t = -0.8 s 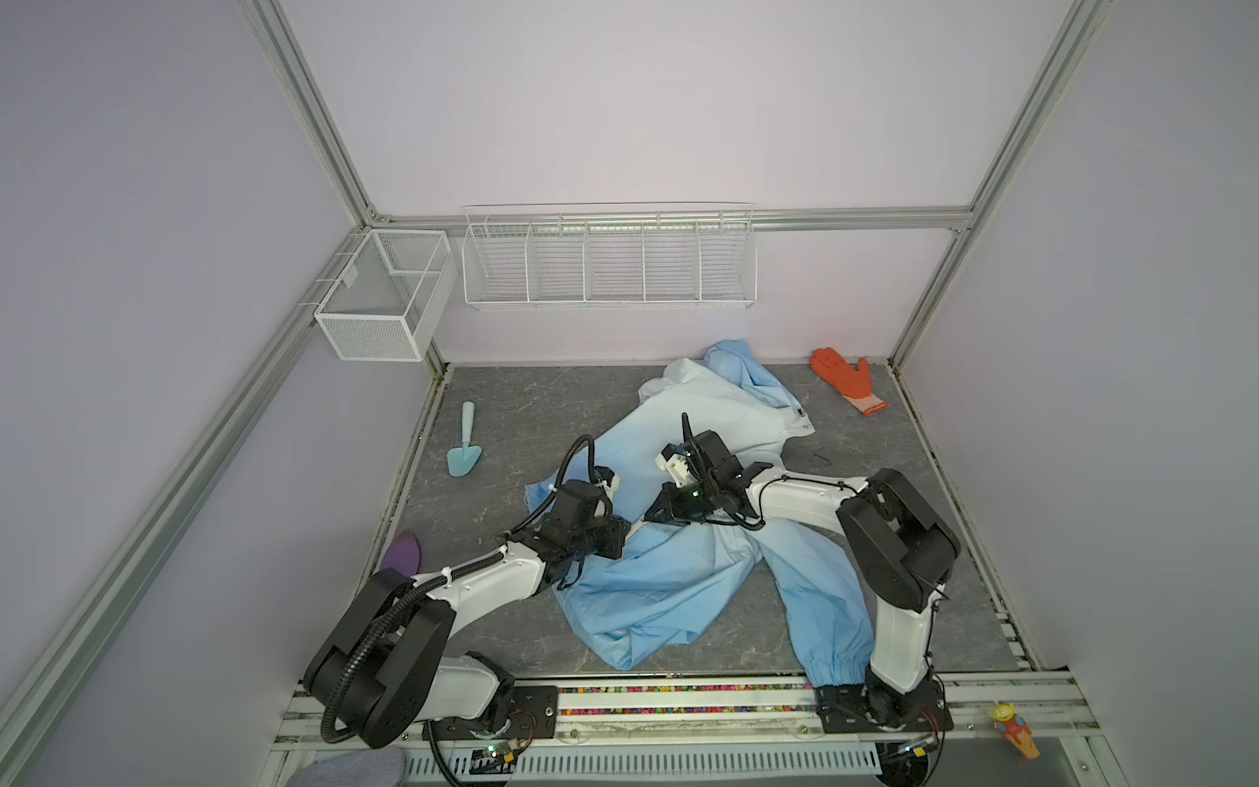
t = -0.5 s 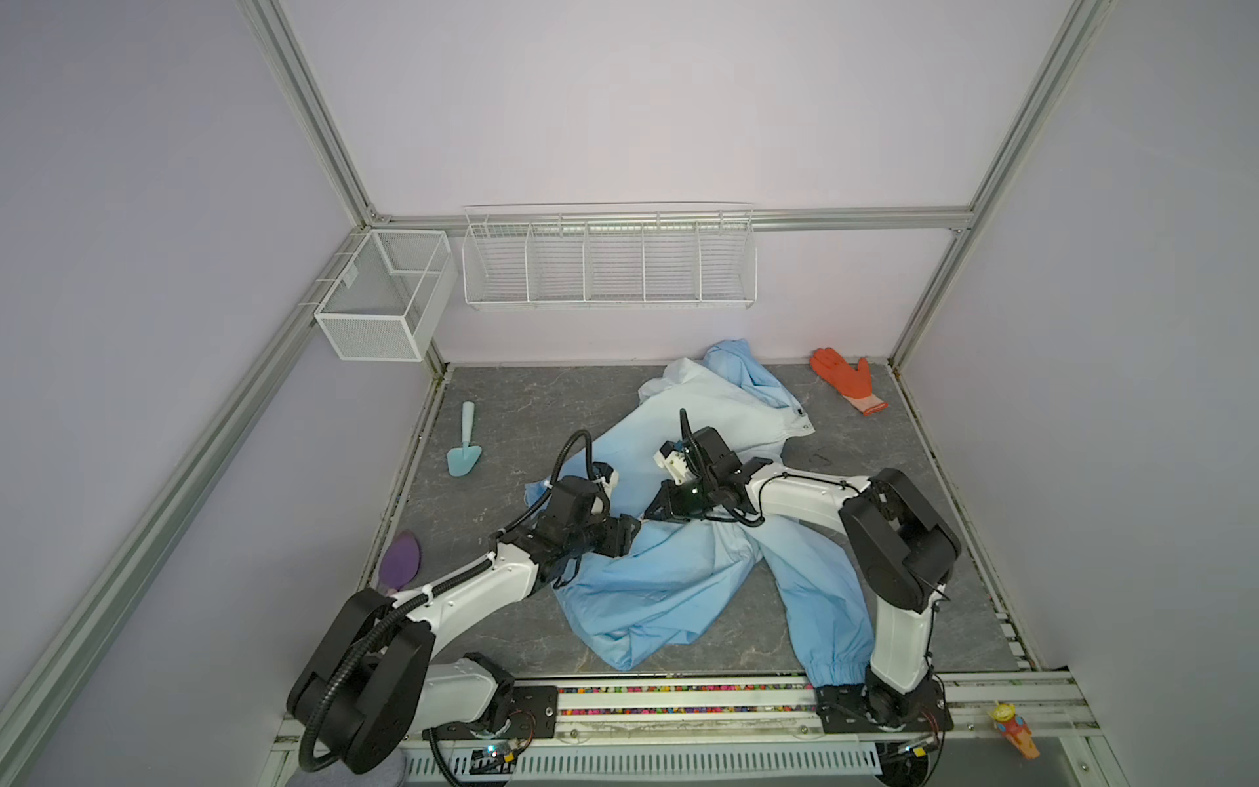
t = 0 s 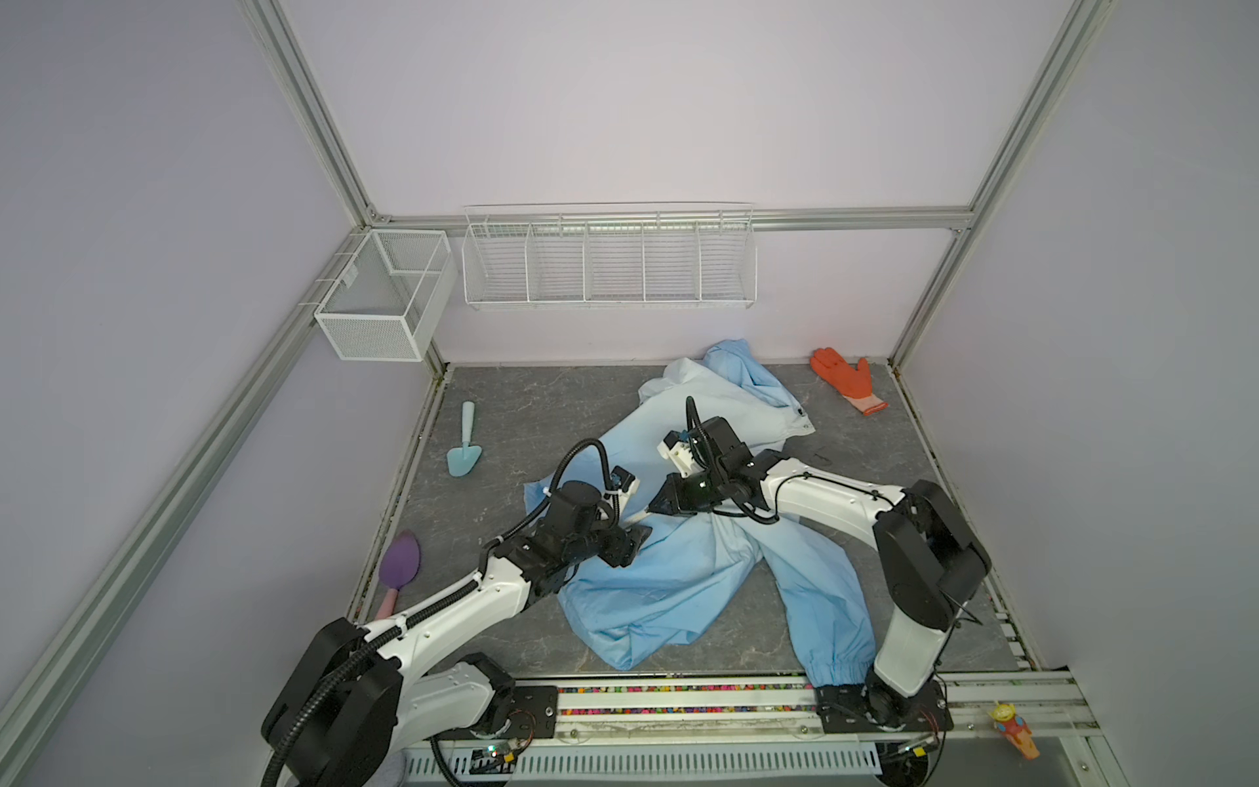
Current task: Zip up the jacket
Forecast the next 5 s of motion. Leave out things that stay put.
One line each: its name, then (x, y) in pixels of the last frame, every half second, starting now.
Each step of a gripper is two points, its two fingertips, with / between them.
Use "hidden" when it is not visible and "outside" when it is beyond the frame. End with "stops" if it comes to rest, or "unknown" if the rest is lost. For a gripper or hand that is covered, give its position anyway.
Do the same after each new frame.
light blue and white jacket: (702, 514) (704, 514) (703, 515) (698, 515) (691, 482) (694, 442) (698, 443) (701, 466) stops
robot's left gripper: (620, 510)/(649, 531) (626, 509)/(644, 522) (622, 493)/(624, 495) (605, 468)/(608, 469) (600, 377)/(602, 378) (598, 264)/(600, 265) (602, 375)/(604, 376) (572, 408)/(574, 409) (557, 409)/(559, 409) (523, 403)/(575, 411) (515, 390)/(576, 394)
robot's right gripper: (649, 509)/(651, 509) (656, 499)/(657, 499) (664, 478)/(666, 478) (709, 441)/(711, 441) (752, 368)/(754, 368) (789, 263)/(791, 263) (782, 369)/(784, 370) (787, 429)/(789, 430) (814, 425)/(816, 426) (811, 413)/(846, 431) (857, 389)/(898, 411)

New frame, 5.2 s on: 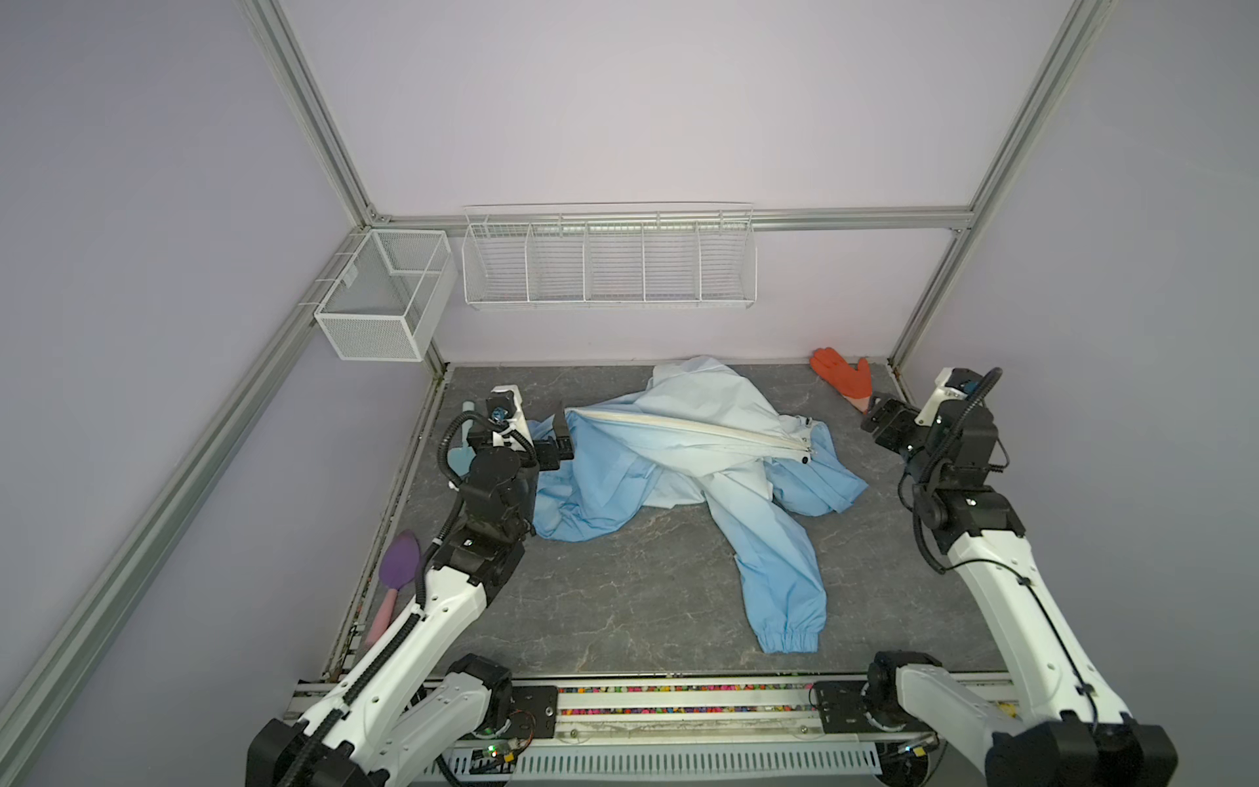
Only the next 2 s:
robot's left gripper: (498, 410)/(559, 406) (463, 463)/(515, 449) (456, 463)/(508, 449) (470, 470)/(520, 460) (471, 468)/(521, 458)
robot's right gripper: (873, 395)/(917, 415) (850, 459)/(896, 469) (832, 465)/(876, 470) stops

